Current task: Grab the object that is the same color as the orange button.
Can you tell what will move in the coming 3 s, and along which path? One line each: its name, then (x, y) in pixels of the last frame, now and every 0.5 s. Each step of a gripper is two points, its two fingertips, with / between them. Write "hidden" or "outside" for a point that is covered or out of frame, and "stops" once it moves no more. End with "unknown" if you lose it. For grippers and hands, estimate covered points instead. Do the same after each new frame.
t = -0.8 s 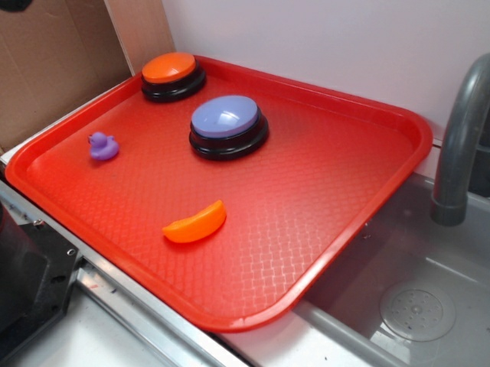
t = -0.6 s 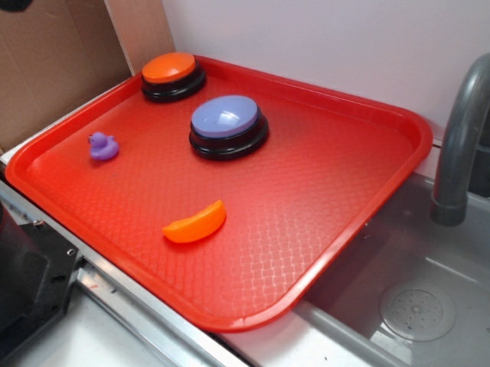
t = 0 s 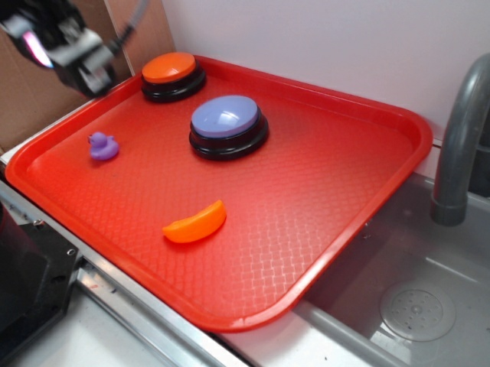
orange toy fruit slice: (195, 225) (195, 225) (195, 225) (195, 225) (196, 227) (183, 215) (149, 169)
robot's right gripper: (64, 66)/(105, 87) (140, 151)/(180, 177) (185, 206)/(222, 237) (202, 219)/(233, 245) (208, 222)/(230, 240) (196, 221)/(218, 239) (159, 160)/(183, 171)

